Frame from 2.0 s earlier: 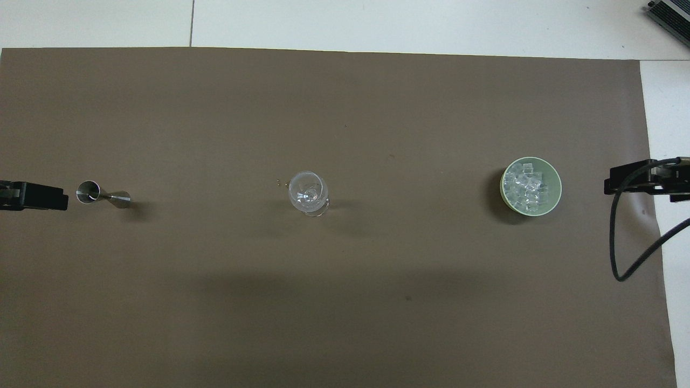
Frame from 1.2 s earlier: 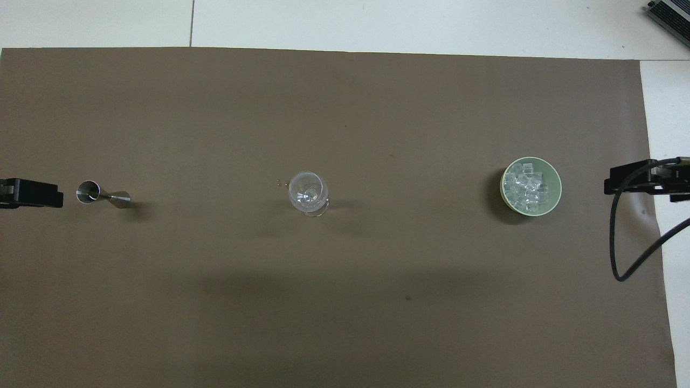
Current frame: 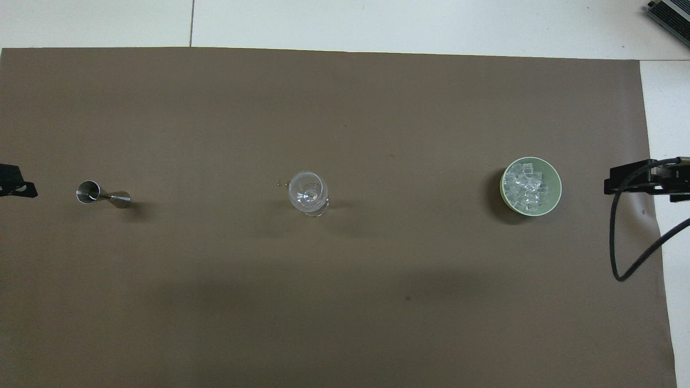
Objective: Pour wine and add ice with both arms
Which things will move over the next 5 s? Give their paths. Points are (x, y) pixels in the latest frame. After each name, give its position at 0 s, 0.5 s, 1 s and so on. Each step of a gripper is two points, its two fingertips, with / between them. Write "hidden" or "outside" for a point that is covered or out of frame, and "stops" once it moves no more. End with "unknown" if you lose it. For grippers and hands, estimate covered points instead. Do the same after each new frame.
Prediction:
robot's left gripper: (21, 182)/outside (11, 183)/outside (15, 183)/outside (4, 173)/outside outside outside/(4, 222) outside/(12, 217) (2, 179)/(29, 218) (25, 185)/(51, 222) (38, 183)/(63, 219) (32, 177)/(60, 213)

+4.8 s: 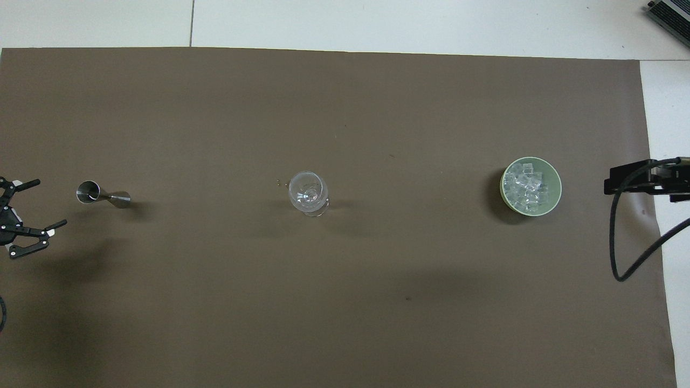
robot's left gripper: (35, 179)/(62, 216) (36, 179)/(64, 214) (49, 180)/(76, 213) (63, 183)/(87, 214) (68, 185)/(92, 217) (76, 188)/(99, 219) (86, 190)/(107, 220) (89, 188)/(110, 219) (93, 185)/(115, 216) (104, 190)/(114, 206) (103, 189)/(113, 202)

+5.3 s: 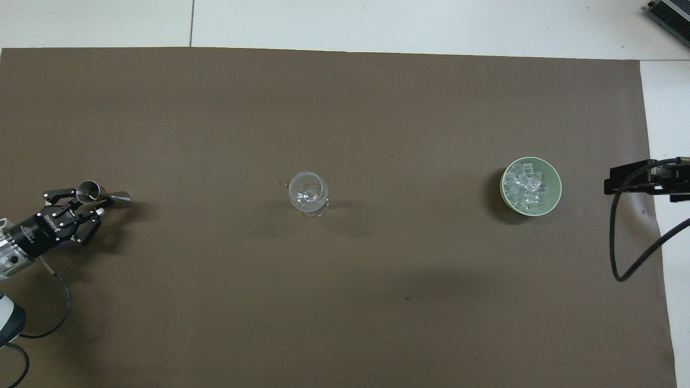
steel jigger: (102, 195) (102, 194) (103, 194) (103, 192) (106, 190) (125, 174) (158, 146) (178, 138) (204, 132) (221, 129) (235, 135)
robot's left gripper: (102, 188)/(111, 199) (105, 188)/(112, 197) (106, 189)/(112, 195) (107, 187)/(112, 194) (118, 176)/(124, 183) (144, 156)/(150, 163) (167, 136)/(173, 144) (196, 131)/(201, 139) (214, 125)/(219, 133) (219, 124)/(225, 132) (234, 133)/(240, 141)

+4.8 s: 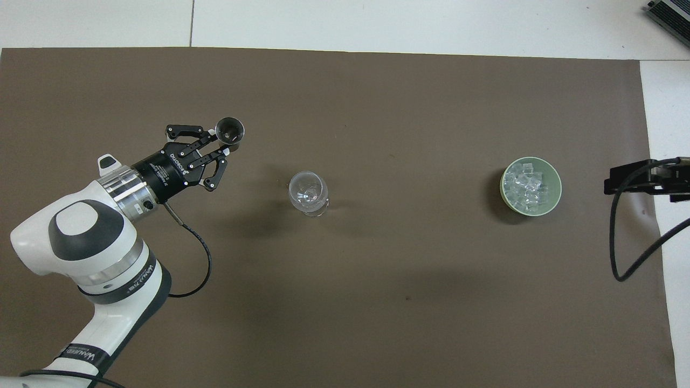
steel jigger: (230, 133) (241, 139) (266, 152) (271, 155) (274, 160) (276, 165) (276, 170) stops
robot's left gripper: (226, 128)/(233, 137) (244, 137)/(250, 146) (260, 146)/(266, 154) (261, 146)/(266, 155) (266, 150)/(271, 159) (269, 155)/(274, 164) (268, 159)/(272, 168) (266, 159)/(270, 168) (265, 159)/(269, 168) (270, 162)/(273, 171) (270, 162)/(273, 171)

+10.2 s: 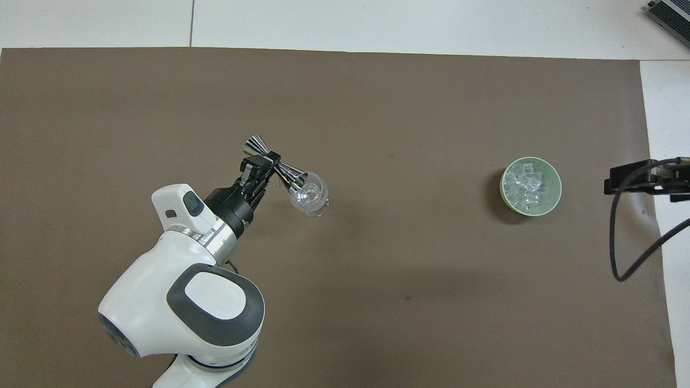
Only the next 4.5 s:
steel jigger: (276, 164) (276, 163) (276, 162) (280, 161) (281, 161) (256, 149) (189, 139) (103, 152) (66, 173) (71, 181)
robot's left gripper: (274, 153)/(273, 160) (275, 152)/(273, 159) (275, 151)/(273, 158) (280, 150)/(277, 156) (282, 150)/(278, 156) (270, 147)/(267, 153) (186, 119)/(189, 128) (99, 138)/(108, 146) (52, 165)/(61, 173) (74, 177)/(81, 184)
robot's right gripper: (672, 193)/(610, 186) (672, 193)/(610, 186) (672, 193)/(610, 187) (664, 191)/(603, 184) (659, 188)/(598, 182) (659, 187)/(598, 181) (651, 175)/(591, 170) (604, 163)/(553, 165) (580, 174)/(538, 173) (559, 186)/(522, 177)

